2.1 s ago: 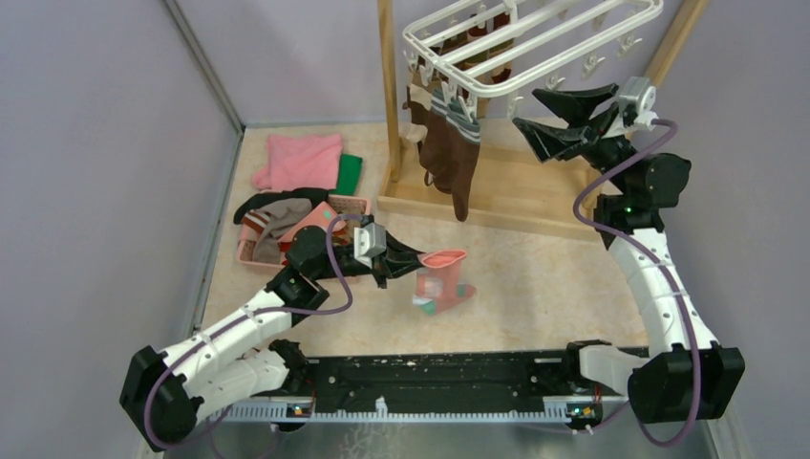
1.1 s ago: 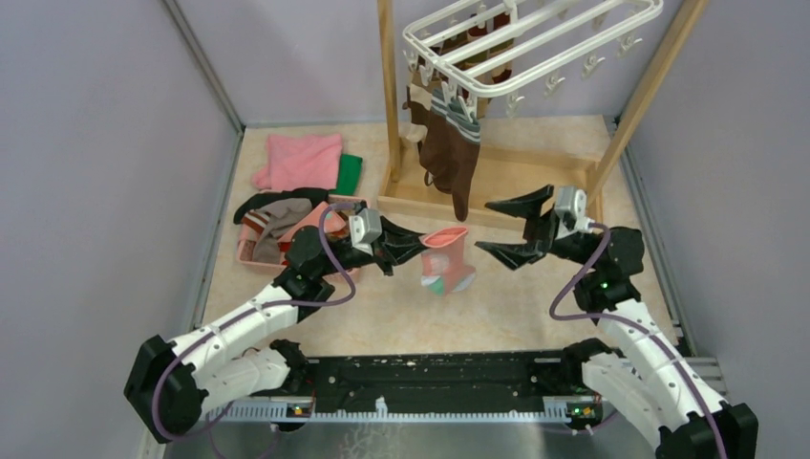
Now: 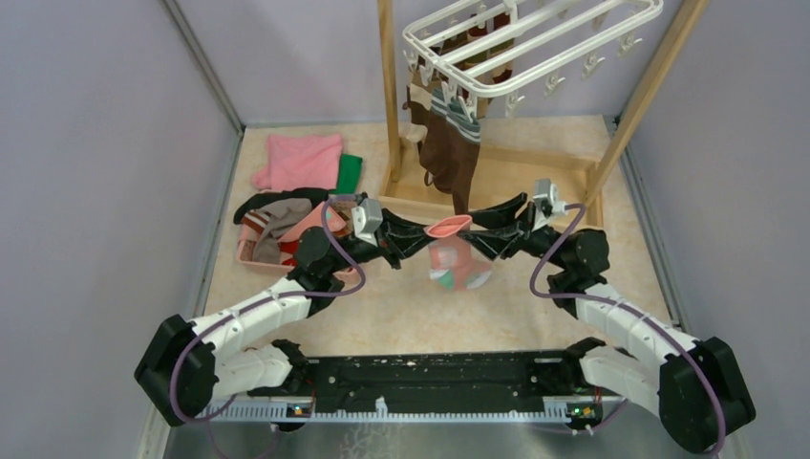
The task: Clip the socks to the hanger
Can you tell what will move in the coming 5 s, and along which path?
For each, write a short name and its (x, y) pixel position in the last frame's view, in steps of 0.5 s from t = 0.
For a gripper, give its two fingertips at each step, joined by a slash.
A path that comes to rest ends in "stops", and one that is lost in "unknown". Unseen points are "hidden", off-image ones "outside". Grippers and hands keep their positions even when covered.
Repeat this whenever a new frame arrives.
pink patterned sock: (456, 255) (457, 255) (469, 248) (491, 238) (503, 232) stops
robot's left gripper: (442, 231)/(442, 231) (443, 231)/(443, 231) (427, 218)/(436, 245) (439, 155)/(454, 197) (481, 121)/(497, 155) (505, 108)/(529, 139) (508, 90)/(535, 118) (508, 87)/(536, 114) (511, 88)/(536, 108) (511, 89)/(535, 106) (512, 87)/(529, 99)
robot's right gripper: (458, 230)/(462, 214) (456, 225)/(456, 223) (472, 223)/(473, 221) (501, 200)/(502, 199) (512, 195)/(513, 194) stops

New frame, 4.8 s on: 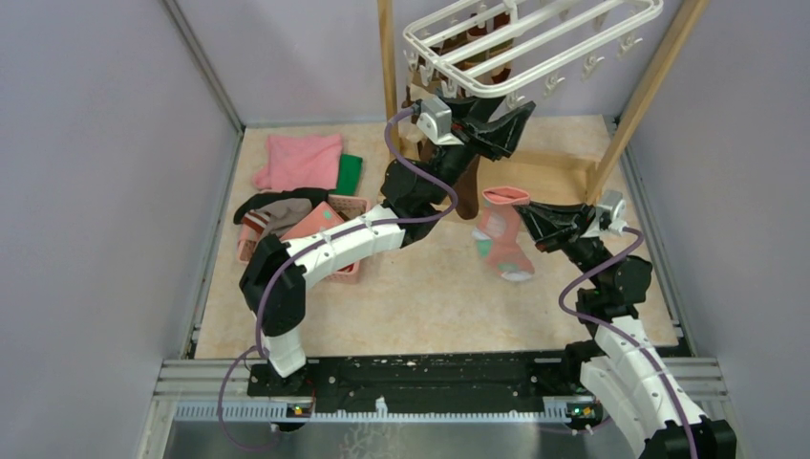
pink patterned sock: (502, 235) (503, 231) (504, 225) (504, 209) (504, 195) (504, 193) (507, 188) (507, 188) (506, 189) (502, 188) (499, 188)
robot's left gripper: (509, 86)/(531, 101) (517, 91)/(524, 96) (519, 93)/(525, 97) (517, 97)/(522, 101) (515, 97)/(521, 101) (514, 96)/(520, 101) (513, 97)/(518, 101) stops
robot's right gripper: (516, 199)/(517, 197) (516, 198)/(517, 197) (518, 178)/(519, 177) (515, 161)/(516, 160) (518, 149)/(519, 149) (521, 147)/(522, 147) (524, 143)/(525, 142) (525, 140)/(526, 139) (522, 142)/(523, 142) (519, 146)/(520, 145) (517, 145)/(517, 145)

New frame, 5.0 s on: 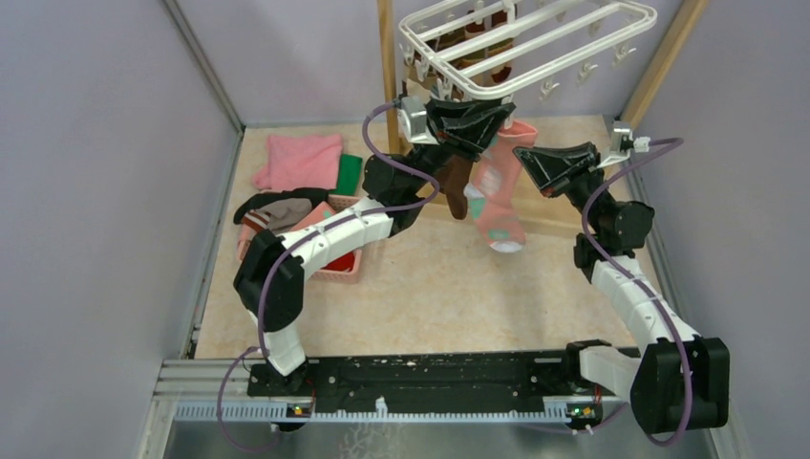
pink patterned sock: (499, 188) (500, 186) (499, 180) (476, 179) (450, 179) (464, 171) (485, 170) (506, 169) (503, 169) stops
pink patterned sock: (314, 224) (314, 224) (314, 224) (314, 224) (314, 224) hidden hidden (314, 224) (317, 220) (321, 215) (337, 214)
robot's left gripper: (508, 96)/(512, 102) (507, 95)/(513, 104) (497, 97)/(516, 124) (444, 136)/(466, 177) (376, 196)/(406, 221) (317, 194)/(349, 200) (307, 203)/(335, 213) (308, 201)/(329, 211) (324, 218)/(326, 219) (318, 209)/(318, 209) (327, 197)/(327, 197)
robot's right gripper: (517, 145)/(517, 145) (517, 143)/(518, 142) (516, 142)/(516, 142) (496, 140)/(497, 138) (455, 155)/(458, 149) (455, 184)/(470, 160) (471, 227)/(489, 207) (473, 234)/(491, 212) (472, 234)/(490, 213) (470, 236)/(488, 216) (468, 240)/(483, 218)

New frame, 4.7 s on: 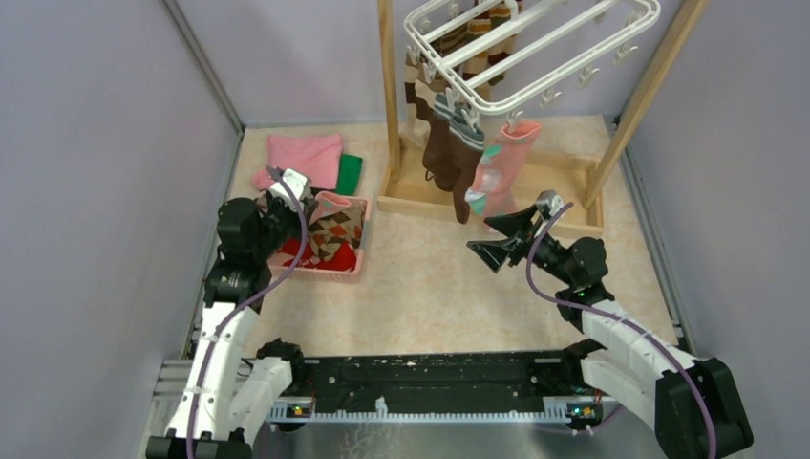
pink patterned sock: (323, 213) (347, 215) (370, 217) (402, 243) (408, 253) (411, 255) (437, 248) (461, 252) (483, 242) (507, 234) (524, 229)
robot's left gripper: (317, 202)/(317, 202) (332, 192)/(332, 192) (351, 184)/(351, 184) (410, 221)/(410, 221) (418, 229)/(418, 229) (416, 218)/(418, 239) (428, 227)/(431, 250) (452, 217)/(453, 225) (433, 207)/(438, 226) (433, 180)/(443, 212) (448, 133)/(454, 159)
robot's right gripper: (469, 240)/(485, 218) (467, 242)/(481, 219) (457, 252)/(467, 222) (450, 263)/(455, 225) (444, 251)/(449, 225) (451, 237)/(451, 236) (462, 229)/(463, 228) (471, 232)/(472, 230) (504, 217)/(506, 216) (529, 206)/(530, 205) (543, 200)/(545, 200)

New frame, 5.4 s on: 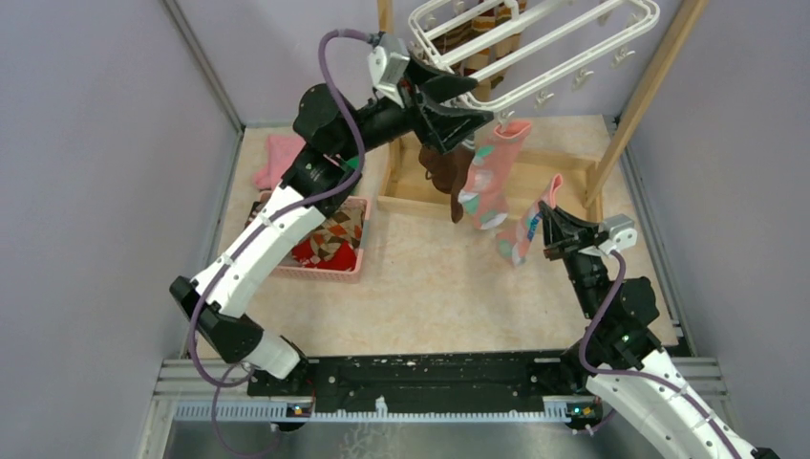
pink patterned sock: (490, 175) (493, 175) (491, 178) (466, 175) (427, 157) (406, 145) (418, 148) (440, 159) (463, 165) (487, 165) (487, 166)
pink patterned sock: (528, 227) (528, 227) (528, 227) (525, 228) (518, 228) (514, 228) (510, 229) (505, 231) (498, 233) (488, 236) (490, 231)
white clip hanger: (528, 44) (527, 44) (524, 44) (521, 42) (515, 41) (510, 39) (512, 40) (518, 43) (523, 43) stops
robot's left gripper: (476, 82)/(491, 112) (508, 99)/(524, 120) (493, 88)/(508, 104) (461, 94)/(475, 108) (399, 71)/(416, 82) (383, 65)/(401, 74) (373, 72)/(394, 83) (369, 95)/(408, 124) (449, 141)/(460, 181) (506, 147)/(520, 193) (532, 128)/(552, 169)
robot's right gripper: (542, 200)/(544, 199) (542, 200)/(544, 200) (542, 200)/(544, 200) (540, 201)/(541, 200) (534, 200)/(535, 200) (527, 201)/(528, 201) (523, 203)/(525, 202) (514, 203)/(516, 203) (512, 203)/(513, 202) (493, 200)/(494, 199) (500, 201)/(501, 201)

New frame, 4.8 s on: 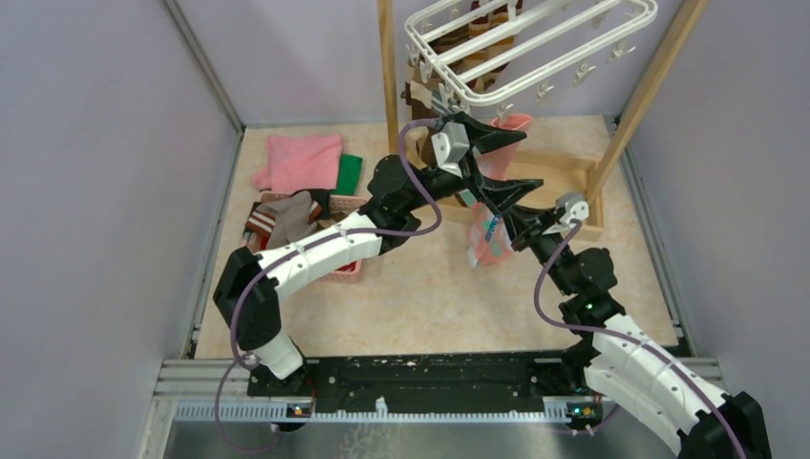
pink patterned sock: (490, 166) (484, 166) (471, 169) (454, 166) (437, 163) (427, 156) (416, 151) (411, 147) (413, 149) stops
pink patterned sock: (490, 232) (490, 230) (490, 229) (490, 229) (490, 229) (490, 229) (490, 229) (491, 230) (483, 236) (463, 244) (451, 252)
white clip hanger: (527, 41) (527, 42) (524, 43) (520, 43) (516, 42) (509, 41) stops
robot's left gripper: (525, 135)/(542, 178) (527, 119)/(552, 158) (515, 105)/(545, 142) (511, 116)/(540, 150) (482, 104)/(517, 135) (449, 92)/(482, 120) (433, 100)/(457, 124) (425, 95)/(447, 119) (417, 159)/(434, 199) (430, 189)/(436, 230) (436, 201)/(436, 239)
robot's right gripper: (500, 201)/(501, 200) (500, 201)/(501, 200) (501, 202)/(503, 201) (501, 202)/(503, 202) (501, 203)/(503, 202) (502, 203)/(503, 202) (502, 203)/(503, 202) (502, 203)/(503, 203) (481, 213)/(482, 212) (464, 228)/(464, 227) (456, 240)/(456, 238)

